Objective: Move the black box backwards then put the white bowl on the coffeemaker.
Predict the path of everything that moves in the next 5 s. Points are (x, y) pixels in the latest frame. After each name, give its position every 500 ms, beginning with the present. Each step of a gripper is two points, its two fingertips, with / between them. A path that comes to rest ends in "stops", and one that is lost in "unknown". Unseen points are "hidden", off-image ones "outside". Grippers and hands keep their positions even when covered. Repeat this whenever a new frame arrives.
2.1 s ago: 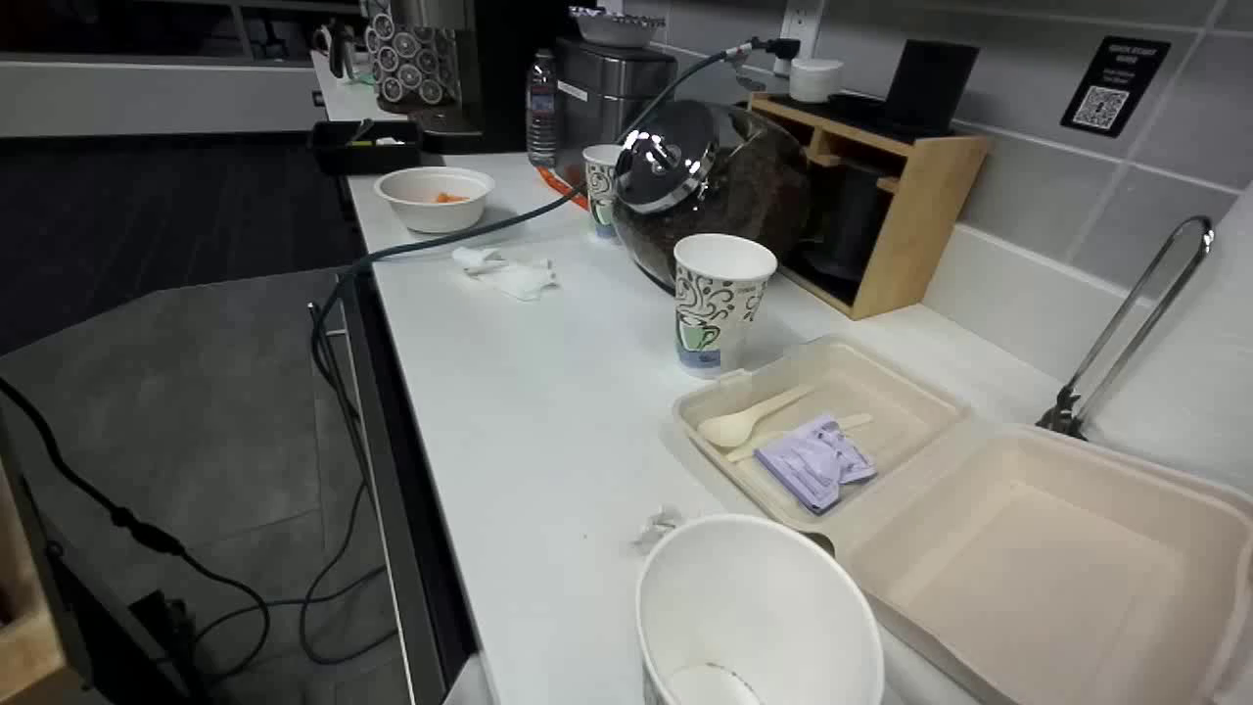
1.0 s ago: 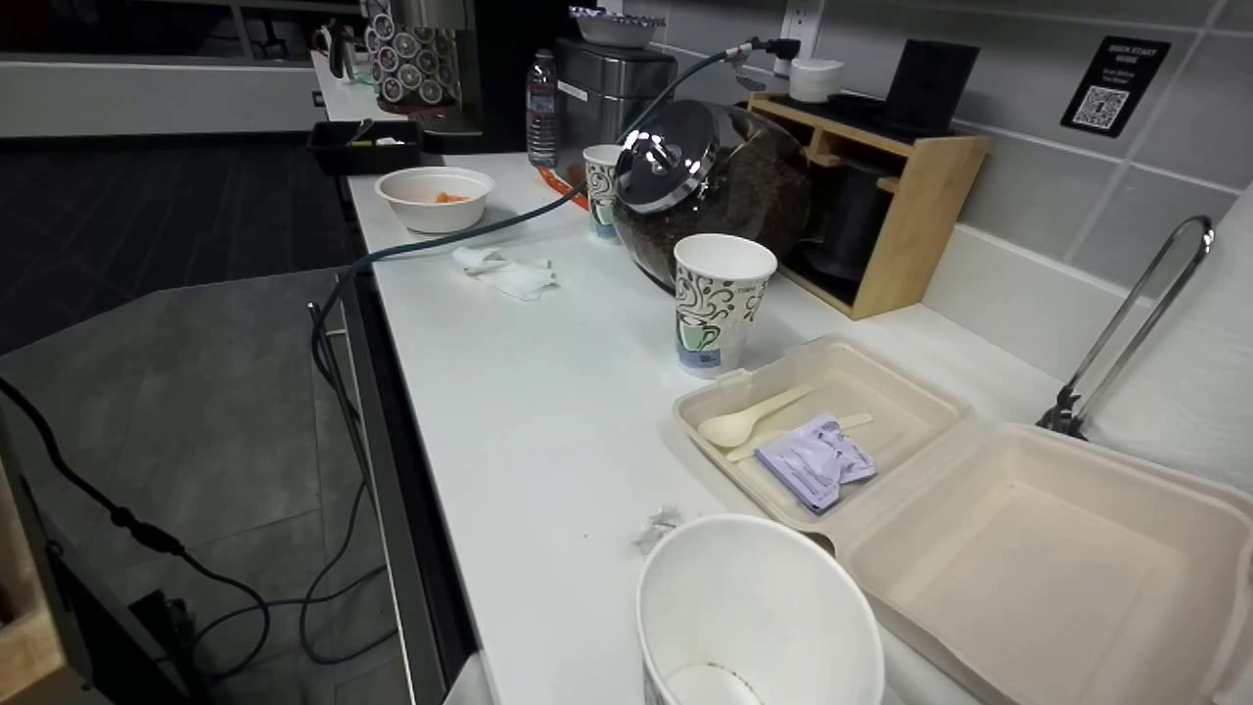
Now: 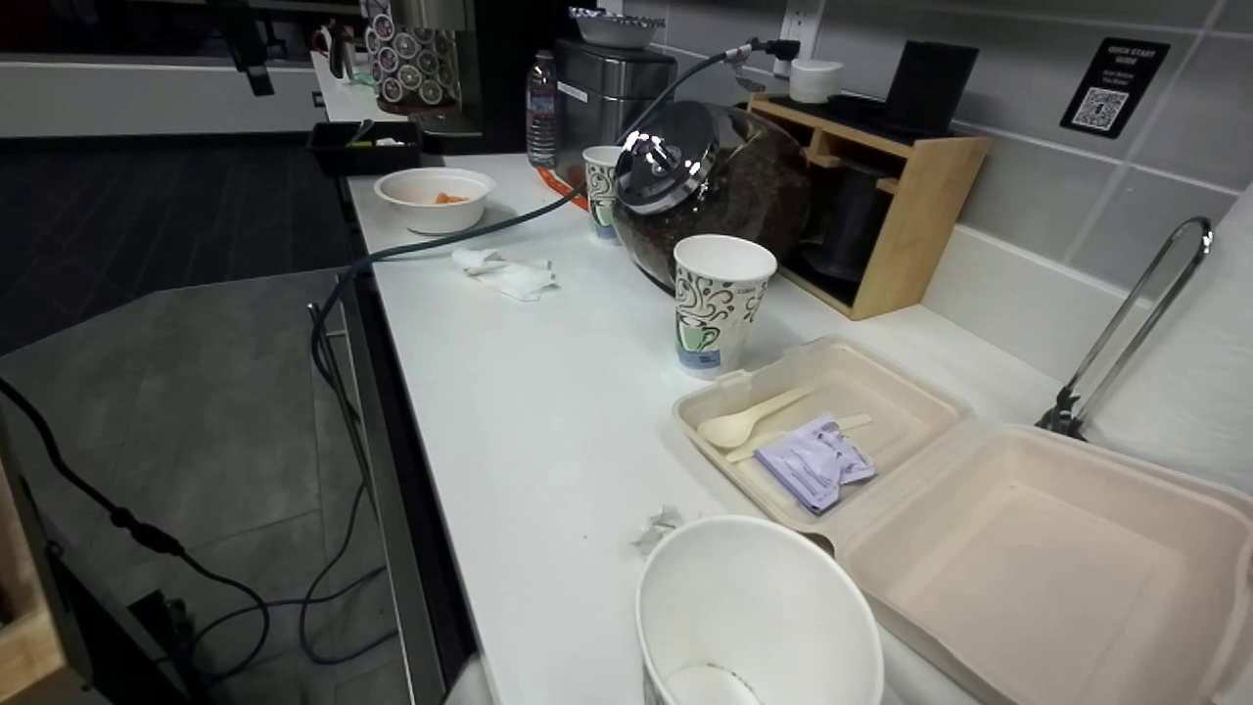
black plastic box: (364, 147) (364, 147) (364, 147) (364, 147) (388, 142) (405, 137) (405, 131) (427, 135) (435, 141) (448, 145) (461, 152)
gripper: (266, 93)/(248, 71) (296, 113)/(295, 81) (349, 154)/(358, 121) (363, 172)/(369, 154) (375, 165)/(376, 162) (416, 149)/(417, 147) (408, 146)/(408, 144) (434, 146)/(433, 144) (437, 153)/(436, 151) (456, 156)/(455, 153) (472, 169)/(471, 166)

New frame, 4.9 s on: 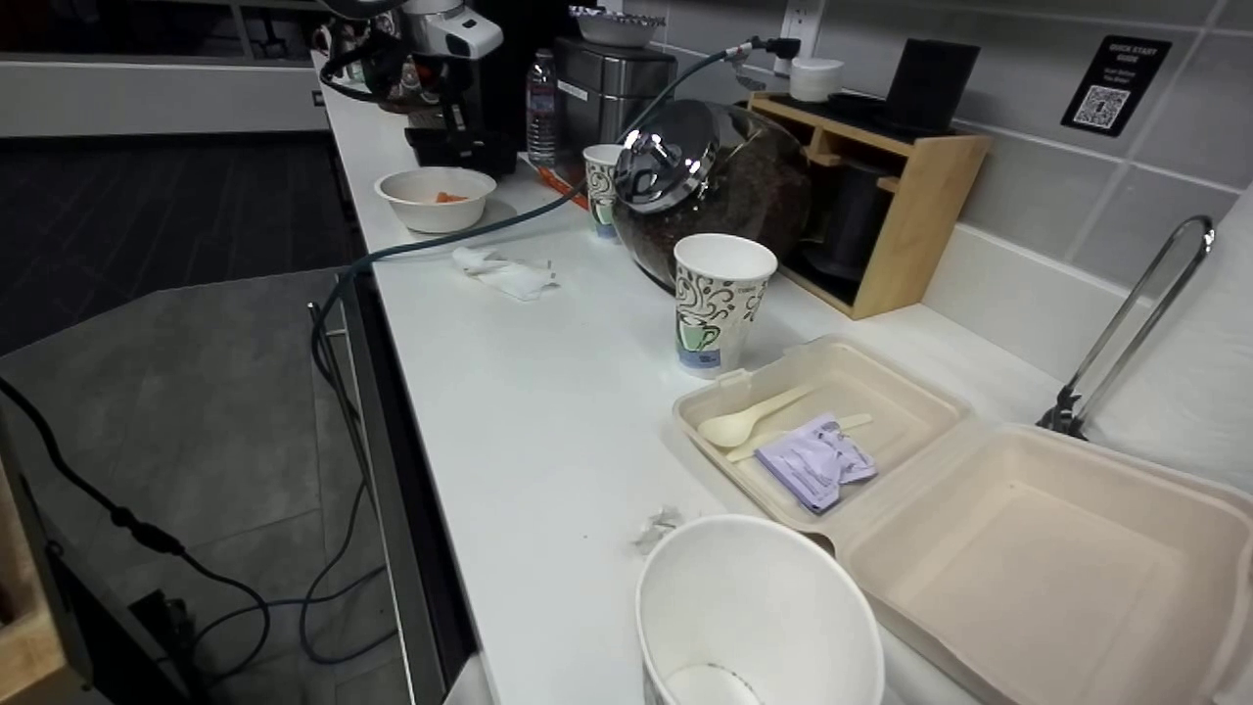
gripper: (468, 166)/(468, 163) (474, 169)/(470, 160) (455, 126)/(440, 107) (416, 112)/(397, 95) (403, 121)/(385, 104) (421, 117)/(404, 101) (455, 125)/(447, 112) (457, 144)/(461, 134) (449, 161)/(454, 143) (450, 193)/(454, 167) (453, 194)/(454, 168)

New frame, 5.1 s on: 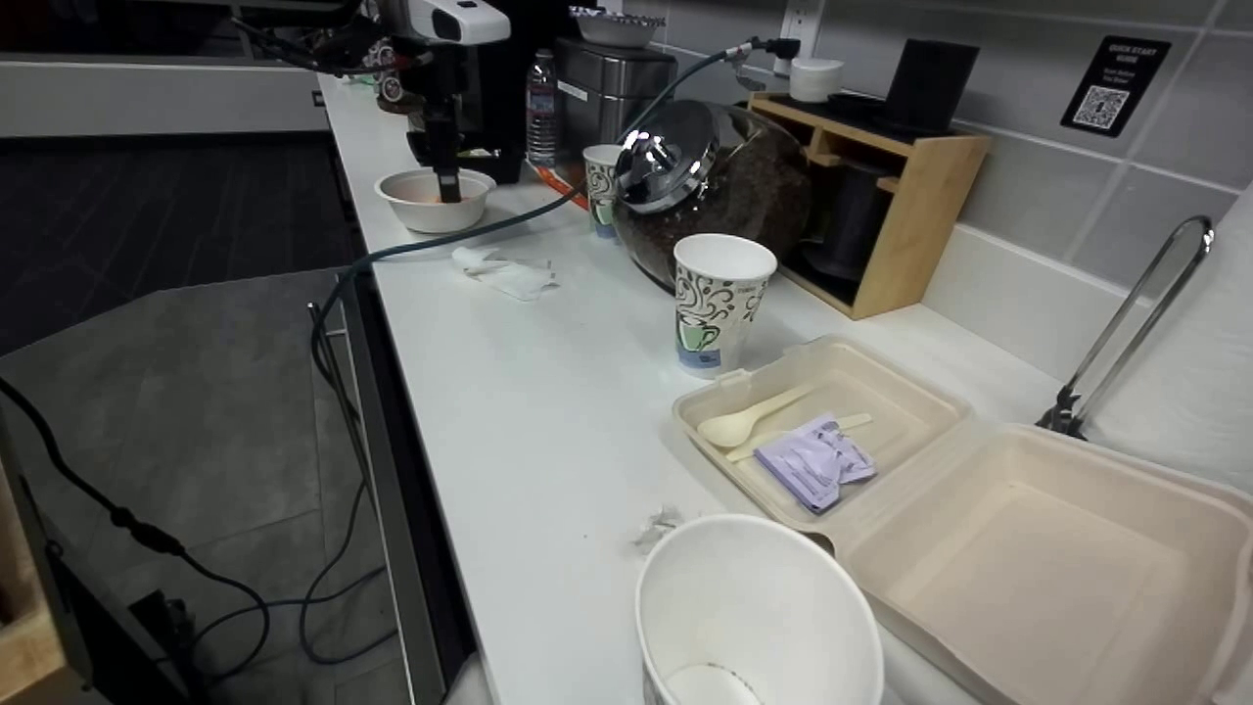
white bowl: (435, 198) (435, 198) (434, 193) (430, 153) (392, 106) (351, 92) (366, 91) (381, 91) (396, 93) (412, 100) (425, 102)
gripper: (453, 200)/(450, 173) (452, 222)/(439, 195) (455, 217)/(452, 211) (446, 164)/(445, 161) (406, 115)/(404, 113) (370, 104)/(368, 102) (369, 96)/(367, 94) (380, 91)/(379, 89) (415, 104)/(414, 102) (432, 110)/(431, 108) (444, 110)/(442, 106)

